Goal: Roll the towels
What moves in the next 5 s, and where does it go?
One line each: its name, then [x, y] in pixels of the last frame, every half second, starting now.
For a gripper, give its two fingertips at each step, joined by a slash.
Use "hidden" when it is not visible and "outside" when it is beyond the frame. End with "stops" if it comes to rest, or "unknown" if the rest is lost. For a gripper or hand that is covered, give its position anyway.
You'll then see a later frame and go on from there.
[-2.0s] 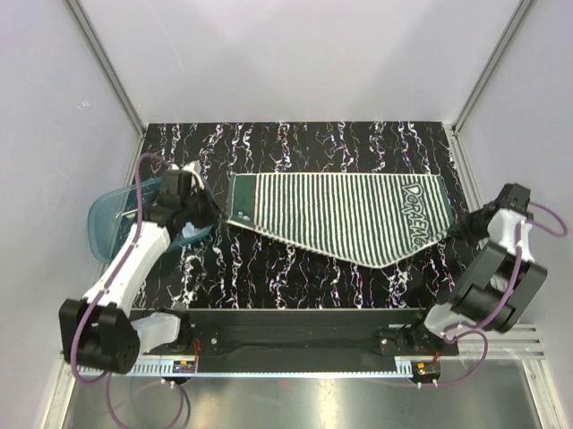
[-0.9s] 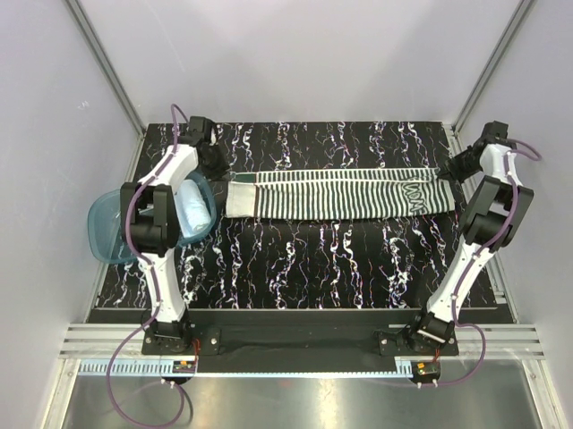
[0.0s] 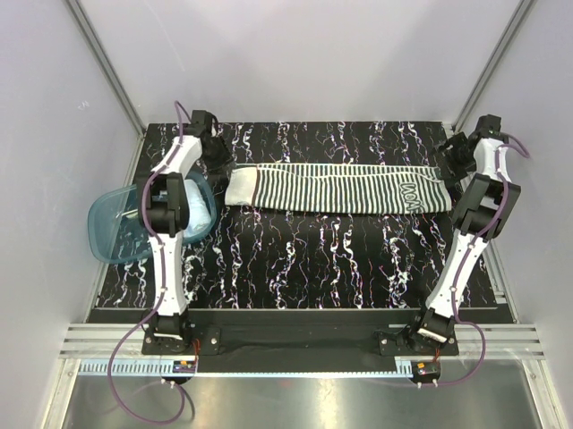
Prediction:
green and white striped towel: [338, 189] [338, 189] [339, 188] [340, 188] [343, 189] [344, 189] [344, 189] [344, 189] [344, 189] [340, 188] [326, 185]
robot's left gripper: [224, 172]/[234, 167] [205, 161]/[229, 150] [233, 174]/[251, 168] [231, 183]/[249, 178] [227, 181]/[248, 175] [211, 154]/[238, 147] [212, 217]/[238, 212] [213, 215]/[239, 211] [218, 216]/[243, 213] stops
robot's right gripper: [429, 158]/[440, 178] [446, 145]/[461, 167] [425, 173]/[425, 173] [422, 182]/[422, 182] [425, 174]/[433, 187] [445, 153]/[457, 174] [449, 203]/[455, 220] [446, 212]/[452, 226] [451, 214]/[452, 215] [451, 204]/[451, 204] [387, 135]/[387, 135]

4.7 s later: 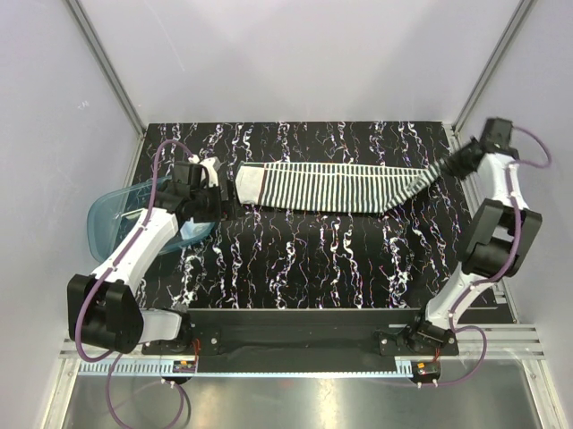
green and white striped towel: [337, 188] [321, 184] [306, 180] [295, 184] [288, 188] [287, 187] [286, 187] [286, 187] [286, 187] [293, 193] [310, 210]
robot's left gripper: [219, 217]/[245, 214] [216, 215]/[242, 213] [214, 215]/[240, 212] [212, 216]/[238, 211] [210, 215]/[236, 211] [210, 216]/[236, 211] [208, 217]/[234, 212] [208, 218]/[234, 213] [208, 219]/[235, 214] [210, 220]/[237, 216] [250, 189]/[273, 188]
robot's right gripper: [440, 168]/[440, 168] [354, 125]/[354, 125] [297, 133]/[297, 133] [263, 152]/[263, 152] [243, 183]/[243, 183] [228, 201]/[246, 203] [280, 173]/[306, 180] [325, 208]/[346, 217] [324, 209]/[336, 215] [338, 221]/[338, 221] [354, 249]/[354, 249]

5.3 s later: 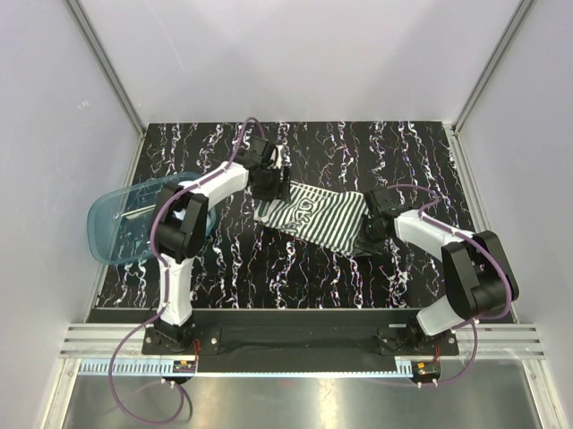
green and white striped towel: [316, 217] [316, 218] [318, 219] [317, 220] [318, 221] [320, 223] [321, 223] [322, 227] [323, 229] stops
robot's left gripper: [272, 200]/[290, 201] [281, 203]/[288, 204] [279, 190]/[279, 190] [262, 190]/[280, 190] [253, 183]/[279, 183] [275, 219]/[287, 220] [269, 217]/[279, 218] [257, 208]/[268, 208] [257, 172]/[280, 175] [298, 214]/[326, 229] [328, 234]/[353, 256]
robot's right gripper: [355, 254]/[355, 254] [356, 255]/[356, 255] [357, 259]/[357, 259] [357, 259]/[357, 259] [358, 260]/[358, 260] [358, 264]/[358, 264] [356, 266]/[356, 266] [356, 270]/[356, 270] [354, 263]/[361, 268] [373, 228]/[373, 228] [380, 236]/[380, 236]

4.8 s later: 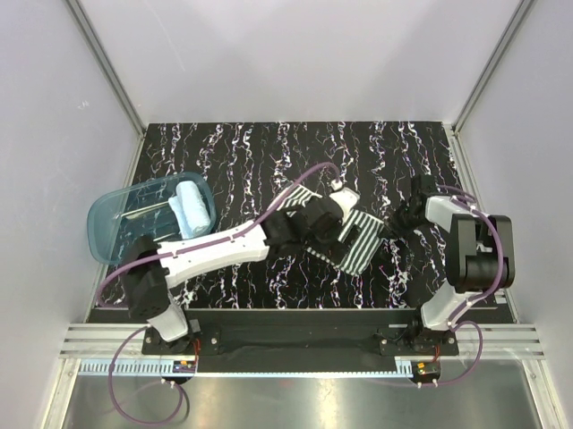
green and white striped towel: [326, 229] [328, 229] [326, 230] [322, 229] [317, 228] [317, 228] [317, 228] [317, 228] [316, 227] [314, 224] [308, 222]
robot's left gripper: [319, 230]/[345, 250] [348, 238]/[369, 258] [344, 263]/[356, 275] [319, 246]/[343, 265] [332, 242]/[353, 248] [335, 217]/[361, 232] [344, 262]/[357, 275] [341, 265]/[353, 278] [342, 265]/[342, 265] [334, 260]/[334, 260] [318, 260]/[318, 260]
robot's right gripper: [380, 236]/[380, 236] [386, 236]/[386, 236] [391, 231]/[391, 231] [396, 219]/[403, 227] [396, 208]/[418, 228] [397, 211]/[419, 231] [398, 212]/[420, 232] [398, 214]/[420, 233] [397, 215]/[420, 235] [391, 218]/[412, 238] [373, 222]/[381, 230]

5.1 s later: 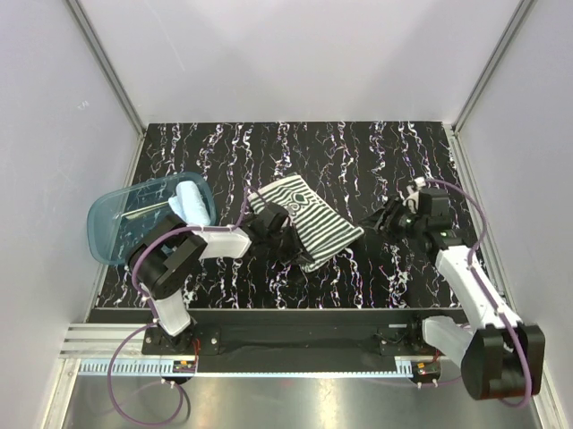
robot's left gripper: [313, 262]/[313, 262] [312, 260]/[312, 260] [312, 260]/[312, 260] [308, 260]/[308, 260] [293, 261]/[304, 252] [324, 235]/[337, 241] [320, 249]/[330, 257] [309, 255]/[320, 263] [309, 255]/[315, 260] [312, 256]/[313, 257] [323, 271]/[324, 272]
robot's right gripper: [359, 223]/[367, 230] [340, 225]/[342, 227] [336, 231]/[337, 233] [330, 230]/[331, 231] [330, 230]/[330, 230] [330, 230]/[331, 230] [330, 230]/[330, 230] [330, 230]/[330, 230] [330, 230]/[330, 230] [331, 219]/[339, 227] [359, 194]/[377, 204]

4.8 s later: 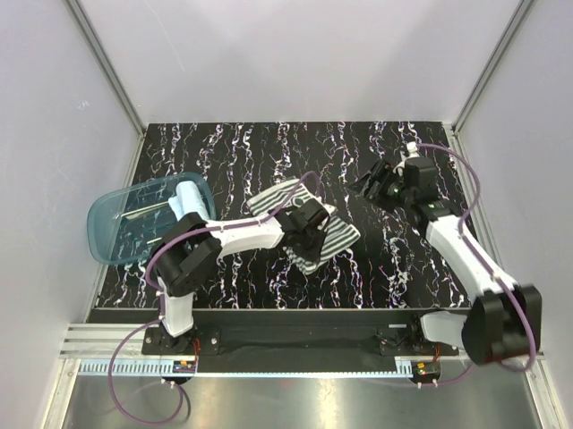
green and white striped towel: [304, 226] [309, 237] [307, 237] stops
robot's left gripper: [317, 261]/[319, 262] [322, 271]/[323, 271] [322, 267]/[323, 266] [322, 267]/[323, 266] [322, 265]/[323, 264] [305, 259]/[325, 250] [310, 249]/[335, 263] [312, 265]/[330, 281] [318, 273]/[320, 275] [321, 276]/[322, 277] [315, 271]/[316, 271]
robot's right gripper: [350, 188]/[367, 197] [365, 223]/[380, 234] [351, 249]/[363, 261] [343, 238]/[352, 248] [340, 242]/[343, 245] [341, 242]/[344, 243] [344, 243]/[346, 245] [344, 245]/[346, 246] [345, 244]/[347, 246] [345, 230]/[360, 239] [348, 221]/[364, 230]

